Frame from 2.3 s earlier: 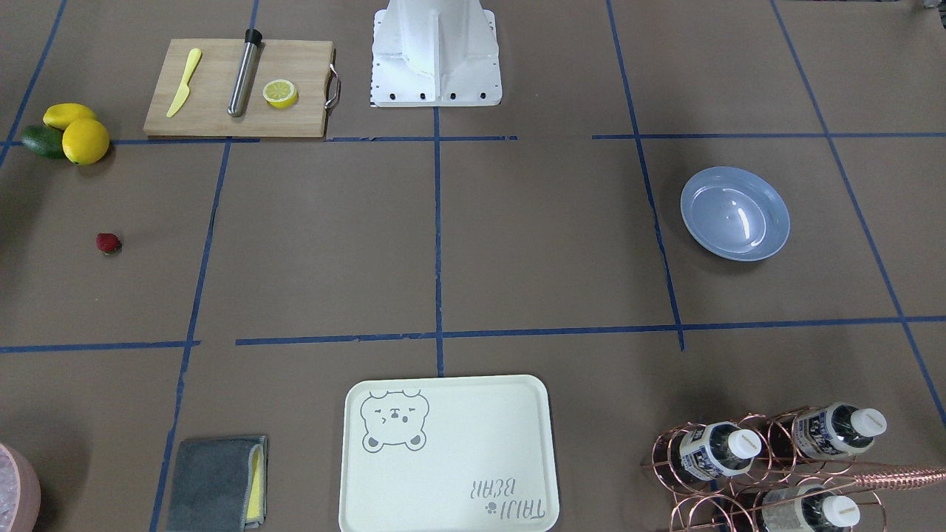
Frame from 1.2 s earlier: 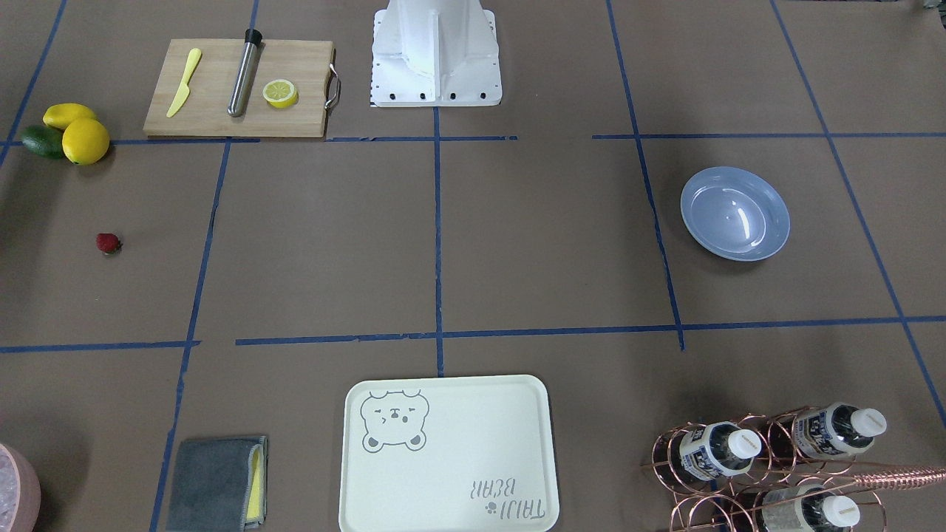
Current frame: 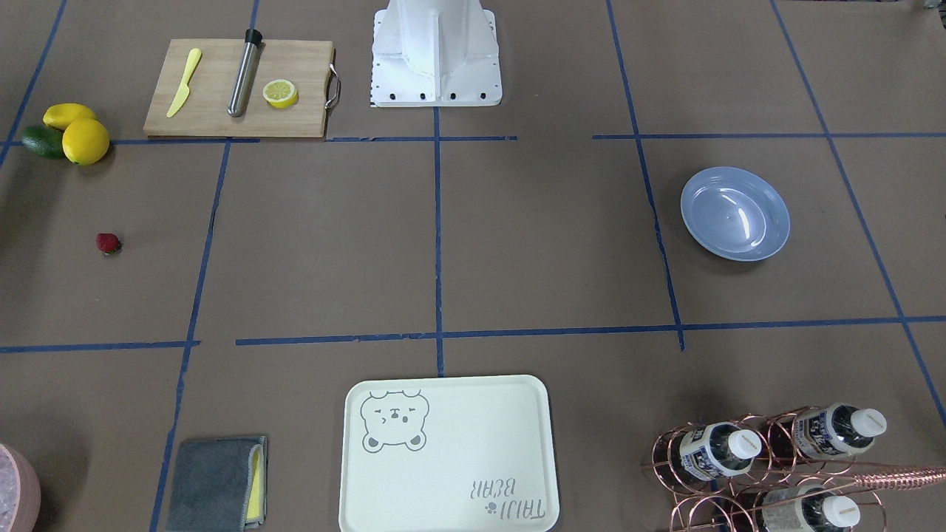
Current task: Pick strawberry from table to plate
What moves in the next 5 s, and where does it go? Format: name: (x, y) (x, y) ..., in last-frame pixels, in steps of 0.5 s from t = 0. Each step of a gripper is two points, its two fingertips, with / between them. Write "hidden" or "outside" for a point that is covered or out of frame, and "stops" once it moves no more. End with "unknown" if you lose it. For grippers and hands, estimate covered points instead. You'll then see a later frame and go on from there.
blue plate: (735, 214) (735, 214) (735, 214) (735, 214) (735, 214) (719, 219) (673, 232) (606, 241) (487, 243) (448, 232) (440, 227)
robot's left gripper: outside (914, 235)/(860, 209) (847, 221)/(800, 202) (802, 221)/(776, 214) (792, 222)/(768, 217) (781, 222)/(775, 221) (756, 228)/(755, 227) (665, 256)/(664, 256) (539, 251)/(537, 251) (498, 232)/(497, 231) (494, 233)/(493, 232)

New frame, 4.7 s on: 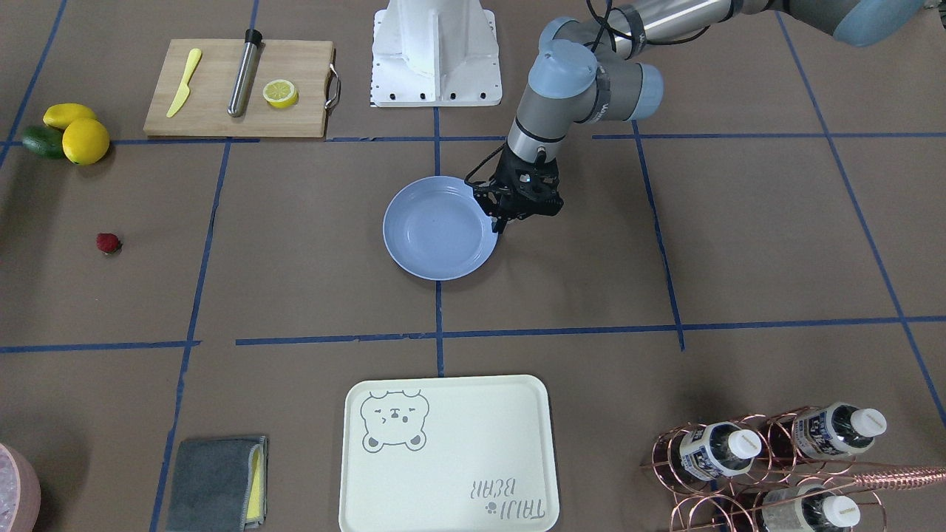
robot's left gripper: (496, 232)/(494, 232) (494, 232)/(491, 232) (506, 233)/(483, 229) (627, 262)/(571, 248) (914, 280)/(841, 265) outside outside outside stops
robot's right gripper: outside outside outside outside outside outside outside (3, 214)/outside (50, 210)/outside (97, 219)/(34, 233) (114, 237)/(56, 250)

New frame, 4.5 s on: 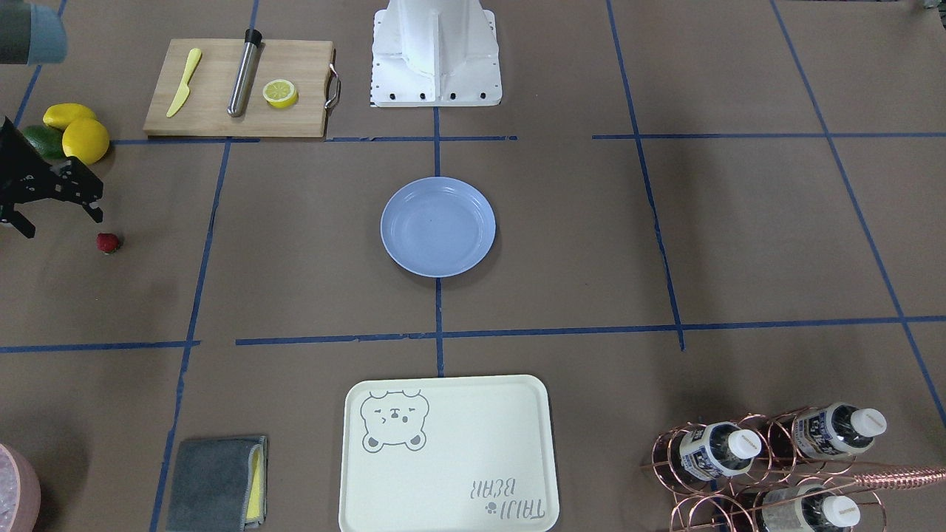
red strawberry: (108, 242) (108, 242) (108, 242) (108, 242) (108, 242) (110, 243) (155, 246) (255, 246) (363, 244) (430, 239) (438, 235)
robot's right gripper: (98, 220)/(35, 234) (115, 237)/(57, 250) (128, 240)/(72, 253) (132, 240)/(80, 253) (132, 241)/(88, 252) (125, 246)/(102, 251) (164, 249)/(145, 254) (274, 250)/(254, 254) (387, 248)/(368, 250) (446, 248)/(427, 248) (447, 243)/(430, 243)

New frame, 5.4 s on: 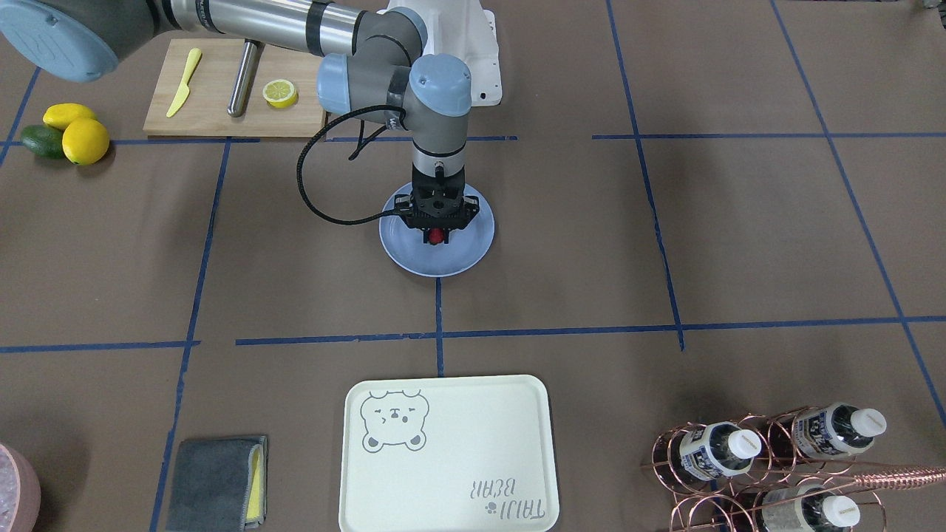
robot's right gripper: (445, 243)/(427, 243) (459, 236)/(419, 236) (408, 243)/(350, 247) (190, 301)/(117, 316) outside outside stops

